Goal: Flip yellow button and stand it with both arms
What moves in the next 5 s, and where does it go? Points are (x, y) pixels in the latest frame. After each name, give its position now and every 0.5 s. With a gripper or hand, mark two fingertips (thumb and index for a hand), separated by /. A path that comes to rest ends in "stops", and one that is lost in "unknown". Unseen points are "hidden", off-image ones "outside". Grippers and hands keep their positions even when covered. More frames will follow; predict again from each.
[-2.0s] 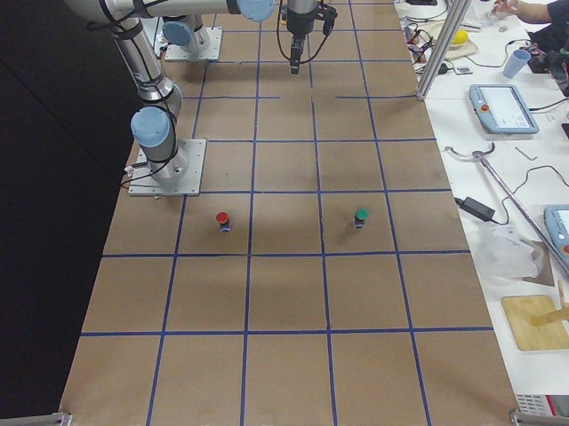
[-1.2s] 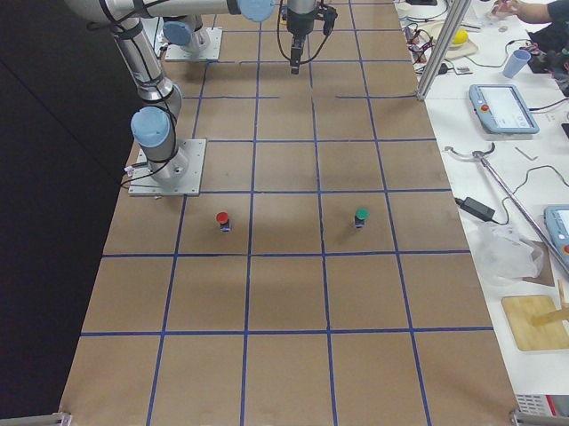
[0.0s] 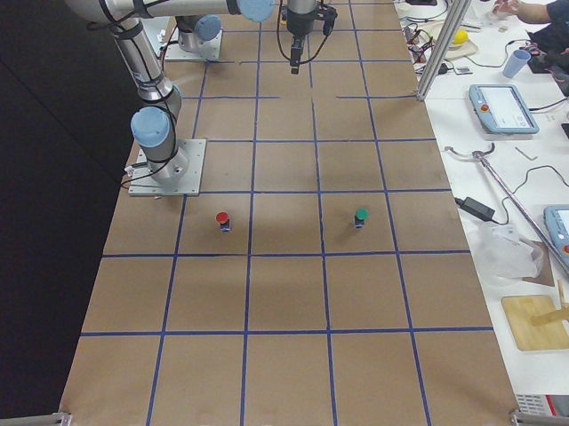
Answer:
yellow push button: hidden hidden hidden hidden hidden hidden (319, 36) (317, 33) (306, 33) (292, 35) hidden
robot's left gripper: outside (285, 2)/(289, 9) (282, 9)/(287, 16) (282, 14)/(284, 16) (291, 16)/(291, 17) (304, 28)/(304, 25) (313, 32)/(313, 26) (312, 31)/(310, 23) (298, 37)/(295, 29) (290, 36)/(288, 28) (291, 33)/(288, 24)
robot's right gripper: (299, 56)/(295, 74) (299, 56)/(295, 74) (299, 56)/(295, 73) (299, 55)/(295, 73) (299, 55)/(295, 73) (299, 55)/(295, 73) (299, 55)/(295, 73) (298, 56)/(294, 74) (303, 48)/(293, 69) (310, 37)/(293, 57) (311, 26)/(290, 42)

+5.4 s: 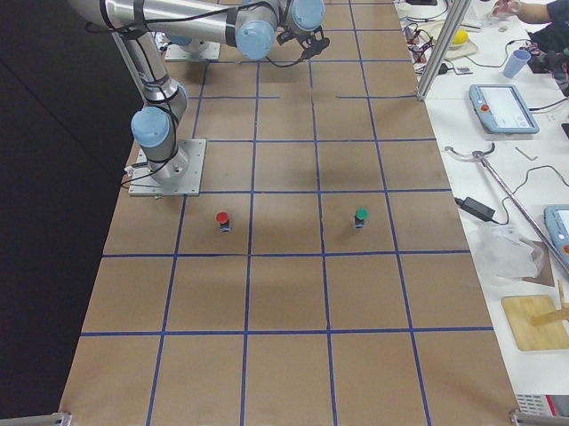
yellow push button: hidden hidden hidden hidden hidden hidden hidden hidden hidden (297, 137) (296, 164)
robot's left gripper: (289, 32)/(286, 23) (289, 31)/(286, 22) (291, 28)/(288, 19) (292, 28)/(289, 18) (291, 28)/(288, 19) (291, 28)/(288, 19) (292, 31)/(287, 9) (298, 37)/(293, 15) (312, 41)/(311, 32) (299, 26)/(302, 31) outside/(297, 6)
robot's right gripper: (308, 23)/(286, 38) (308, 20)/(285, 34) (305, 22)/(283, 35) (305, 20)/(284, 31) (305, 19)/(287, 29) (301, 21)/(290, 26) (303, 21)/(293, 26) (308, 39)/(299, 47) (297, 86)/(292, 95) (301, 130)/(300, 139) (296, 164)/(296, 174)

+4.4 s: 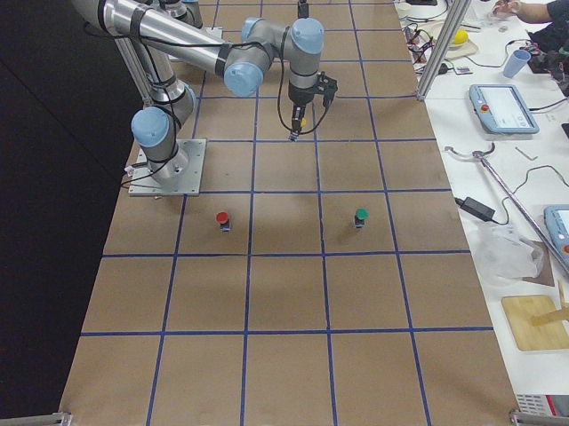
yellow push button: (298, 130) (296, 156) (294, 183) (293, 203) (291, 213) (291, 217) stops
human hand: (499, 11)/(493, 13) (501, 9)/(495, 10) (504, 8)/(498, 7) (506, 8)/(500, 5) (508, 10)/(502, 7) (509, 10)/(503, 8) (510, 11)/(504, 7) (511, 11)/(505, 6) (511, 13)/(506, 9) stops
robot's left gripper: (303, 35)/(305, 38) (292, 2)/(296, 11) outside outside stops
robot's right gripper: (299, 120)/(297, 129) (299, 156)/(299, 165) (291, 180)/(292, 190) (291, 197)/(292, 207) (289, 205)/(290, 215) (289, 206)/(290, 217) (292, 211)/(292, 223) (291, 200)/(290, 225) (294, 169)/(292, 196) (302, 109)/(298, 131) (294, 65)/(292, 84)

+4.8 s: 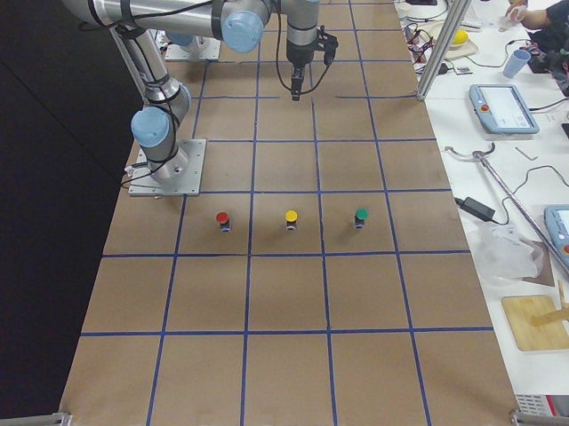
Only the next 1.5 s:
robot's right gripper: (299, 80)/(296, 100) (289, 59)/(288, 77) (292, 63)/(289, 81) (292, 64)/(289, 82)

